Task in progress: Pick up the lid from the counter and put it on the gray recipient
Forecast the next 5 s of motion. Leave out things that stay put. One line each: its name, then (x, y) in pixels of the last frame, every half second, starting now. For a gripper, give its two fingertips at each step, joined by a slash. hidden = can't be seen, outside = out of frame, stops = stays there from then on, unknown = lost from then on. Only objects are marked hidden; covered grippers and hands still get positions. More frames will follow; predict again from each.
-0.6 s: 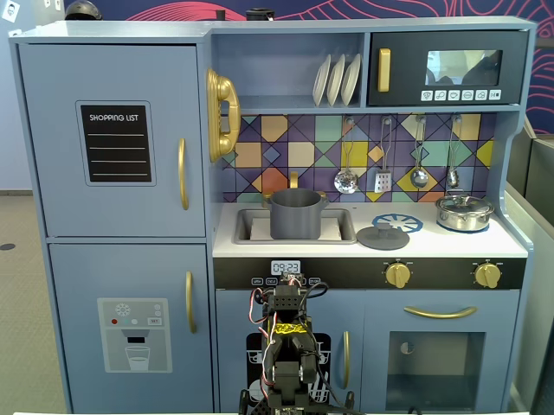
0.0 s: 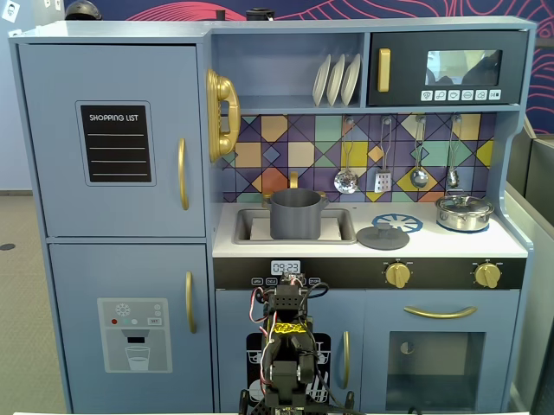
gray pot lid: (383, 237) (383, 237) (383, 237) (383, 237) (383, 237) (382, 233) (382, 214) (341, 180) (307, 185) (297, 193) (296, 195)
black robot gripper: (289, 296)/(295, 296) (325, 265)/(337, 263) (356, 241)/(373, 236) (363, 237)/(379, 234) (371, 234)/(385, 232) (377, 227)/(390, 226) (375, 208)/(387, 207) (335, 176)/(347, 175) (301, 179)/(313, 179) (291, 187)/(303, 187) (289, 189)/(304, 188)

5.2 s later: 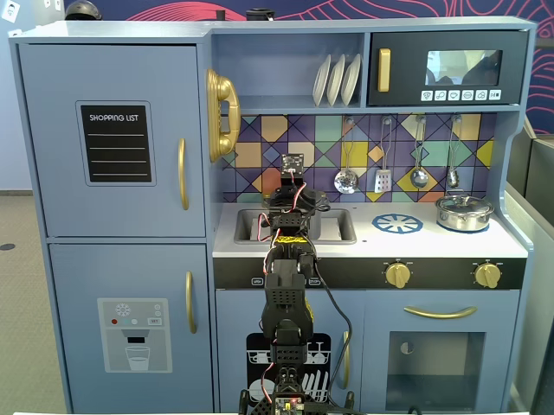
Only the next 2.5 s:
black robot gripper: (288, 190)/(306, 189) (287, 192)/(311, 191) (286, 206)/(302, 205) (289, 269)/(298, 269) (290, 295)/(296, 295) (290, 296)/(296, 296)

